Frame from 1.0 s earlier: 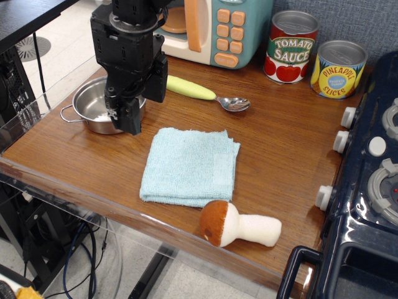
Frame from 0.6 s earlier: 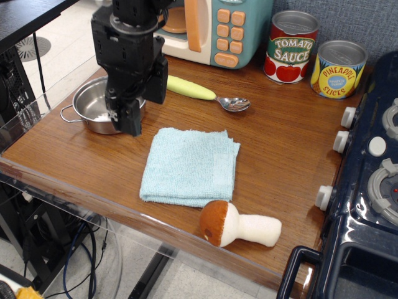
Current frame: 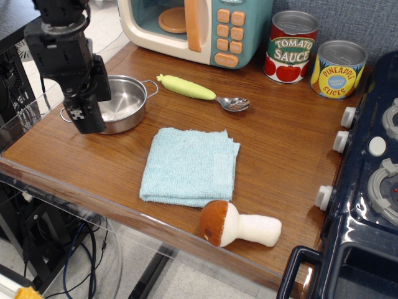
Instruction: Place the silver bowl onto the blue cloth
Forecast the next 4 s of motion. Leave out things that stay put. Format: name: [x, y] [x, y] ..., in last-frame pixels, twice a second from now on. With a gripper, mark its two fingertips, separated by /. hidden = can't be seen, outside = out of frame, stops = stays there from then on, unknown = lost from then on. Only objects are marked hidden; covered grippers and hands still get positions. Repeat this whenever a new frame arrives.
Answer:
silver bowl with handles: [109, 104] [109, 104] [106, 104] [103, 103] [101, 103] [105, 98] [138, 107] [171, 135] [183, 157]
black robot gripper: [93, 132]/[102, 101] [87, 134]/[88, 106] [92, 134]/[93, 112] [98, 134]/[98, 117] [103, 133]/[103, 123] [101, 127]/[103, 118] [126, 139]/[129, 130] [156, 172]/[160, 163] [171, 199]/[175, 188]

